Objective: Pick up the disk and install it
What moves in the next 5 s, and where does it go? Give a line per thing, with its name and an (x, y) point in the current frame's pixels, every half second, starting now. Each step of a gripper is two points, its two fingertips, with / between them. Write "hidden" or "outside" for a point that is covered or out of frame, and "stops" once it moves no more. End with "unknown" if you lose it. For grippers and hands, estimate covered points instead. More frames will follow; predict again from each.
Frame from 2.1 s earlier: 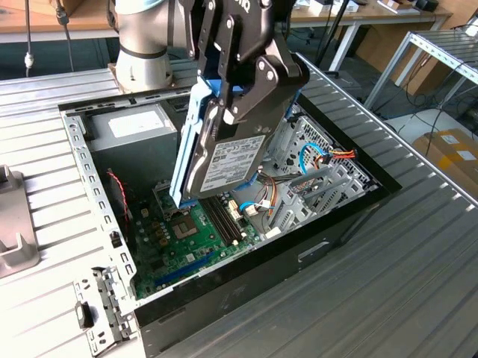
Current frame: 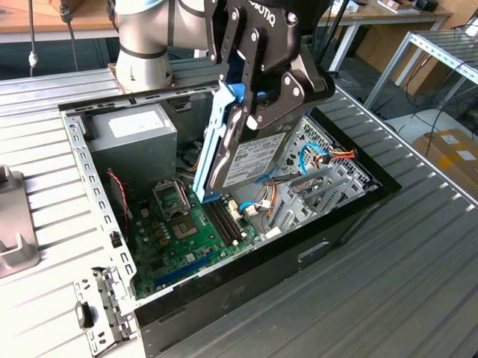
hard disk in blue caddy: (250, 136) (252, 136) (254, 136) (255, 136) (257, 137) (258, 138) (259, 138) stops
black robot gripper: (231, 96)/(252, 125) (232, 96)/(254, 125) (234, 96)/(256, 125) (235, 96)/(258, 125) (237, 97)/(259, 126) (238, 98)/(260, 127) (238, 99)/(260, 128) (239, 100)/(261, 129) stops

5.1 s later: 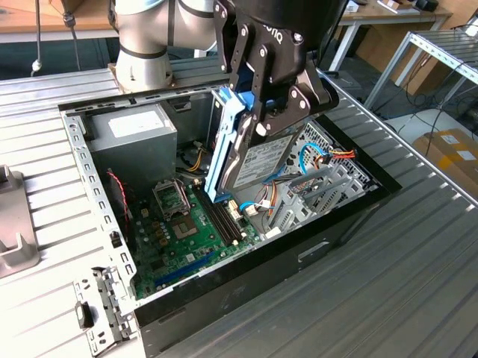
hard disk in blue caddy: (261, 140) (261, 141) (261, 141) (262, 141) (262, 142) (262, 142) (263, 143) (264, 143) (267, 144) (269, 144) (271, 144)
black robot gripper: (240, 103)/(262, 131) (240, 103)/(262, 132) (241, 104)/(262, 132) (241, 104)/(263, 133) (241, 105)/(263, 133) (242, 106)/(263, 134) (242, 106)/(264, 135) (244, 107)/(265, 135) (246, 107)/(268, 136) (249, 107)/(270, 136) (251, 107)/(272, 136)

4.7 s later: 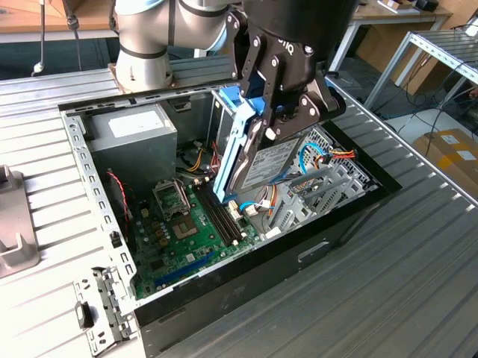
hard disk in blue caddy: (270, 144) (272, 144) (274, 144) (276, 144) (277, 144) (279, 144) (280, 145) (281, 145) stops
black robot gripper: (250, 107)/(271, 136) (252, 107)/(273, 136) (254, 107)/(275, 136) (256, 107)/(278, 136) (257, 108)/(278, 136) (259, 109)/(280, 136) (261, 109)/(282, 137) (262, 109)/(283, 137) stops

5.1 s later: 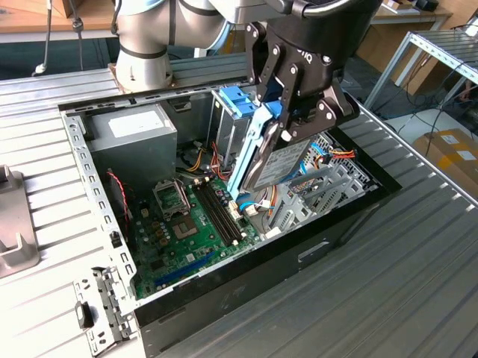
hard disk in blue caddy: (285, 145) (286, 145) (287, 145) (289, 145) (290, 146) (291, 146) (292, 146) (293, 146) (295, 146) stops
black robot gripper: (265, 110)/(287, 137) (267, 111)/(288, 137) (268, 111)/(289, 138) (270, 111)/(291, 138) (271, 111)/(292, 138) (272, 112)/(293, 139) (273, 112)/(294, 139) (275, 112)/(296, 139) (277, 112)/(298, 139) stops

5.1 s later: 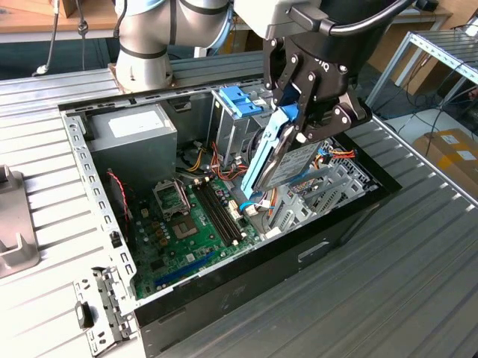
hard disk in blue caddy: (298, 146) (299, 146) (300, 147) (301, 147) (301, 146) (303, 146) (304, 145) (311, 146) (318, 147) (324, 149) (331, 148)
black robot gripper: (280, 113)/(301, 139) (281, 114)/(302, 139) (282, 114)/(303, 139) (283, 114)/(305, 139) (284, 114)/(305, 139) (285, 113)/(307, 138) (287, 111)/(308, 136) (295, 113)/(316, 138) (303, 114)/(324, 140) (311, 116)/(332, 142) (318, 115)/(340, 141)

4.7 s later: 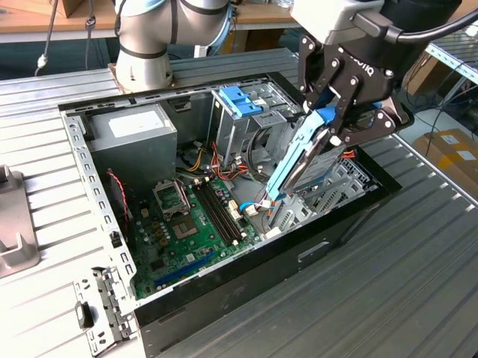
hard disk in blue caddy: (327, 149) (333, 148) (339, 146) (344, 145) (348, 144) (350, 144) (352, 145) (351, 146) (351, 148) (349, 149) (348, 151)
black robot gripper: (314, 116)/(335, 142) (321, 115)/(342, 140) (328, 113)/(349, 138) (335, 112)/(356, 136) (339, 111)/(361, 135) (341, 112)/(363, 136) (343, 113)/(364, 136) (342, 116)/(364, 139) (342, 119)/(364, 141) (340, 121)/(362, 144) (339, 124)/(360, 146)

